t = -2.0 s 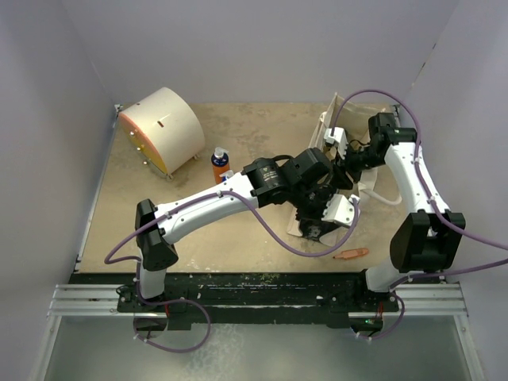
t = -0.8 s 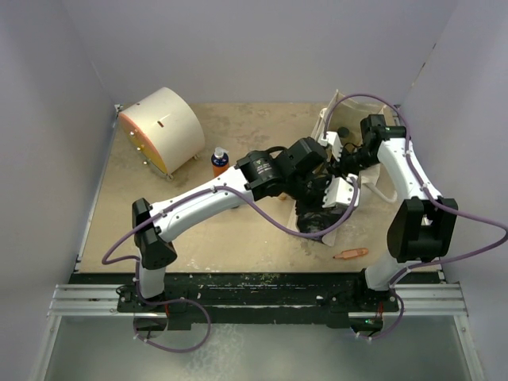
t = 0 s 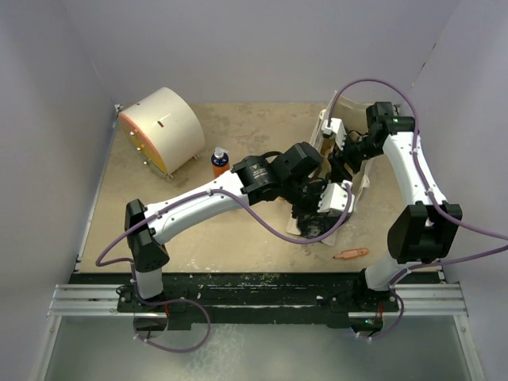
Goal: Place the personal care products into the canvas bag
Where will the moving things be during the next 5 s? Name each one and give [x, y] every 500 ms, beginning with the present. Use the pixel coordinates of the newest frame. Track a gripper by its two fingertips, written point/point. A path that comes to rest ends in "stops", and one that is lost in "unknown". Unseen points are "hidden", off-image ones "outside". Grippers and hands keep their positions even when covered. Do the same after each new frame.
robot's left gripper: [324, 217]/[324, 217] [324, 217]/[324, 217] [321, 225]/[321, 225] [321, 238]/[321, 238] [322, 239]/[322, 239] [323, 242]/[322, 243] [323, 243]/[322, 245] [323, 244]/[322, 245] [319, 240]/[318, 241] stops
robot's right gripper: [329, 180]/[333, 165] [330, 172]/[335, 156] [330, 165]/[336, 149] [330, 172]/[336, 157] [331, 179]/[339, 162] [332, 182]/[341, 166] [330, 186]/[336, 172] [331, 194]/[336, 181] [328, 188]/[338, 168] [323, 185]/[332, 167] [321, 187]/[327, 176]

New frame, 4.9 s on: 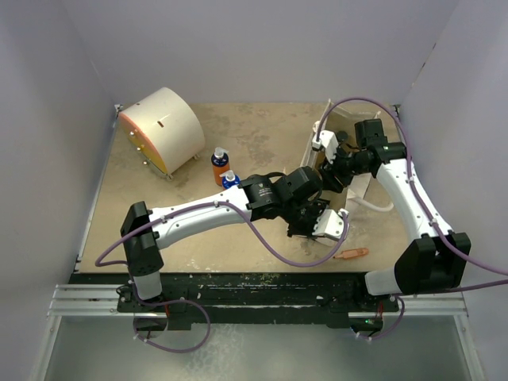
robot's left gripper: [317, 238]/[317, 239] [317, 236]/[316, 238] [324, 222]/[324, 223] [324, 217]/[319, 230] [321, 214]/[313, 235] [326, 197]/[319, 223] [321, 213]/[321, 213] [321, 205]/[321, 205] [318, 209]/[318, 209] [312, 213]/[312, 215] [316, 206]/[313, 223]
robot's right gripper: [322, 187]/[327, 175] [322, 189]/[326, 180] [321, 191]/[325, 182] [320, 191]/[324, 182] [320, 191]/[324, 182] [320, 191]/[324, 183] [320, 192]/[324, 184] [320, 194]/[324, 186] [321, 196]/[324, 187] [321, 196]/[325, 188] [321, 195]/[326, 182]

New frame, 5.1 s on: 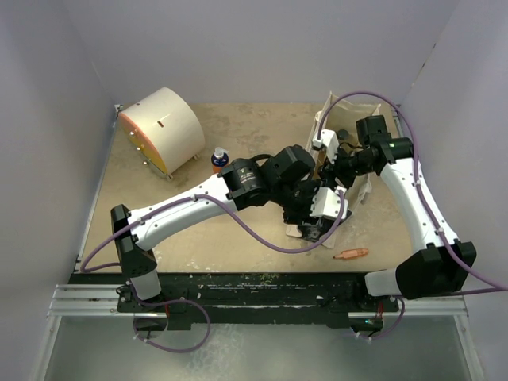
robot's left gripper: [317, 203]/[313, 223] [313, 194]/[306, 224] [278, 149]/[278, 185] [169, 105]/[196, 125] [152, 99]/[182, 115] [150, 98]/[180, 115] [153, 99]/[182, 117] [154, 101]/[183, 118] stops
robot's right gripper: [320, 193]/[326, 177] [320, 174]/[330, 154] [317, 140]/[329, 117] [262, 152]/[268, 126] [230, 188]/[229, 165] [230, 190]/[229, 171] [228, 188]/[228, 176] [227, 189]/[227, 175] [225, 185]/[225, 176] [225, 182]/[225, 177] [228, 176]/[229, 171]

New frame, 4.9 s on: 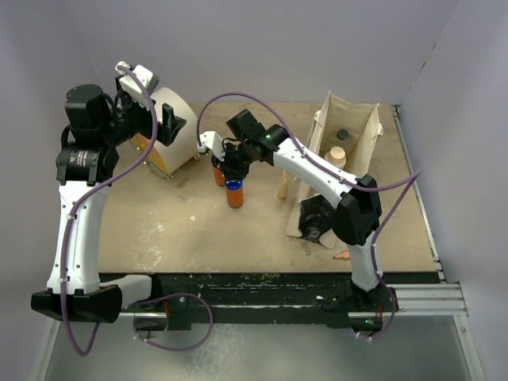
orange pump bottle with bright blue top: [234, 190] [243, 188] [248, 179] [271, 157] [323, 141] [344, 150] [340, 160] [334, 166] [330, 174] [325, 185] [322, 193]
robot's left gripper: [157, 101]/[185, 119] [159, 102]/[187, 120] [166, 104]/[190, 121] [177, 107]/[199, 124] [202, 118]/[219, 138] [267, 139]/[270, 169] [310, 177]/[295, 207] [309, 187]/[298, 201] [304, 189]/[304, 189] stops
robot's right gripper: [227, 178]/[228, 173] [233, 176]/[235, 171] [240, 169]/[242, 163] [261, 141]/[264, 134] [318, 112]/[323, 105] [340, 124]/[345, 118] [339, 134]/[343, 128] [331, 139]/[335, 134] [326, 154]/[329, 149] [318, 165]/[321, 160] [314, 176]/[317, 172]

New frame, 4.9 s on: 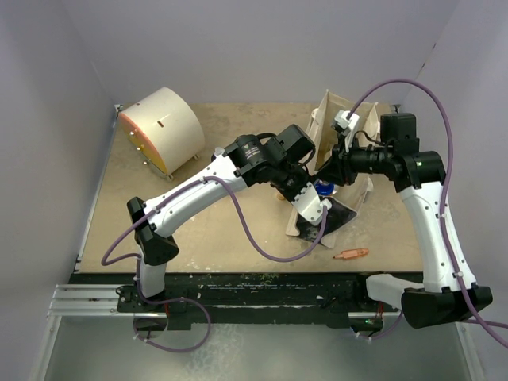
robot's right gripper: [315, 175]/[317, 171] [313, 187]/[314, 182] [320, 196]/[321, 191] [318, 199]/[319, 194] [312, 200]/[314, 195] [314, 205]/[315, 201] [309, 208]/[310, 204] [304, 205]/[305, 200] [300, 215]/[300, 211] stops

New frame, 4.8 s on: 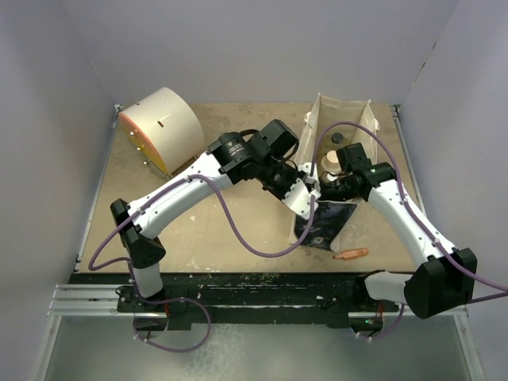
robot's left gripper: [297, 191]/[297, 191] [296, 191]/[296, 191] [297, 193]/[297, 194] [299, 189]/[293, 198] [300, 181]/[288, 201] [251, 125]/[252, 156] [214, 118]/[227, 141] [220, 138]/[229, 158] [222, 146]/[226, 155] [223, 150]/[224, 154] [224, 150]/[225, 154]
robot's right gripper: [299, 217]/[299, 212] [298, 215]/[298, 210] [303, 218]/[303, 205] [303, 212]/[304, 191] [305, 192]/[309, 169] [316, 157]/[327, 130] [313, 155]/[324, 129] [314, 159]/[325, 132] stops

